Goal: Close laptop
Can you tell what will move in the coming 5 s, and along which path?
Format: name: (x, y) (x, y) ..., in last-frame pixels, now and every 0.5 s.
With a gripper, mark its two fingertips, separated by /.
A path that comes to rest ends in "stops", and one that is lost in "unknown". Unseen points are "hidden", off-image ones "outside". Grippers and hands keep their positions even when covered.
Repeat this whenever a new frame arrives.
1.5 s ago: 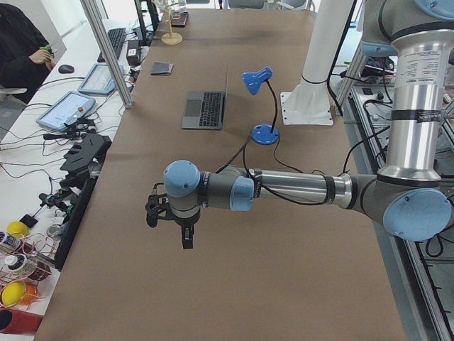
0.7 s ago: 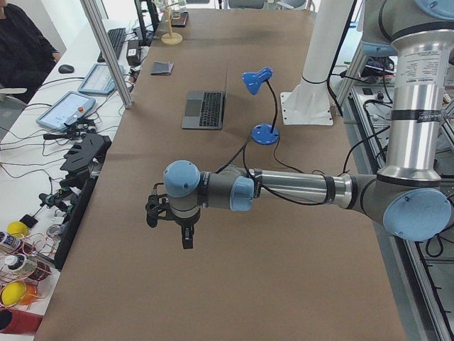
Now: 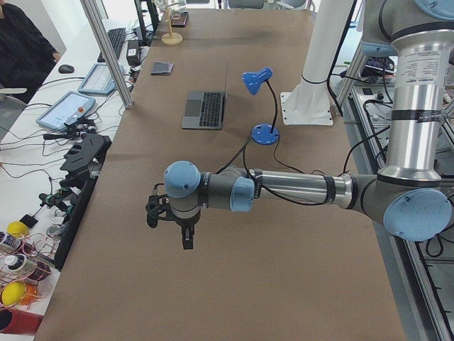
robot's left gripper: (189, 243)/(190, 216) (189, 242)/(190, 216) (190, 240)/(190, 214) (190, 240)/(190, 213) (187, 237)/(188, 211) (177, 226)/(179, 200) (168, 192)/(169, 169) (184, 154)/(181, 134) (205, 133)/(200, 116) (224, 133)/(221, 117) (236, 132)/(235, 121)
robot's right gripper: (222, 8)/(221, 2) (222, 8)/(221, 3) (221, 8)/(221, 2) (221, 8)/(221, 2) (220, 8)/(219, 2) (214, 6)/(213, 1) (208, 12)/(207, 7) (208, 23)/(209, 19) (221, 38)/(222, 35) (235, 51)/(236, 49) (243, 60)/(244, 58)

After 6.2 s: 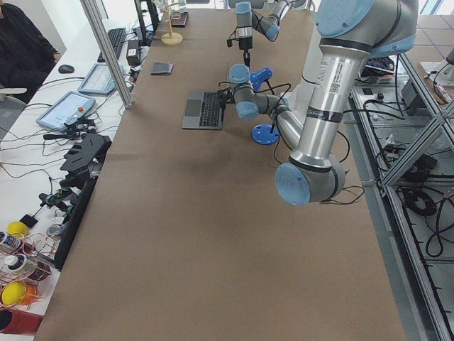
robot's left gripper: (243, 113)/(243, 113) (241, 107)/(241, 107) (240, 104)/(240, 104) (235, 102)/(235, 102) (219, 102)/(219, 102) (210, 106)/(210, 106) (206, 108)/(206, 108) (199, 114)/(199, 114) (194, 121)/(194, 121) (192, 118)/(192, 118) (190, 117)/(188, 108)
robot's right gripper: (249, 74)/(249, 74) (246, 75)/(246, 75) (239, 77)/(239, 77) (230, 76)/(230, 76) (224, 75)/(224, 75) (214, 81)/(214, 81) (203, 86)/(203, 86) (198, 92)/(198, 92) (197, 93)/(197, 93) (195, 92)/(195, 92) (192, 79)/(194, 77)

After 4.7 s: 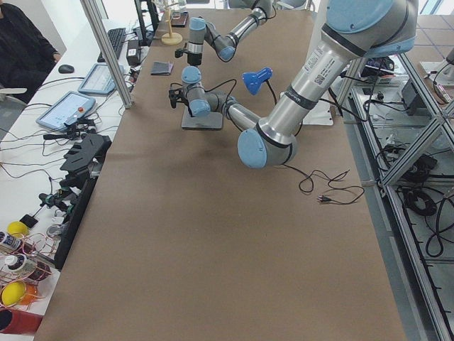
robot's left gripper: (192, 115)/(192, 114) (187, 121)/(184, 107) (173, 149)/(174, 132) (168, 190)/(173, 170) (178, 211)/(181, 188) (190, 226)/(191, 202) (191, 235)/(192, 210) (191, 236)/(192, 211) (191, 236)/(192, 211) (191, 239)/(191, 213) (190, 241)/(191, 215)
robot's right gripper: (193, 88)/(193, 88) (193, 69)/(197, 65) (199, 42)/(202, 35) (203, 22)/(205, 15) (209, 17)/(209, 10) (214, 15)/(215, 9) (216, 11)/(216, 5) (220, 9)/(220, 3) stops

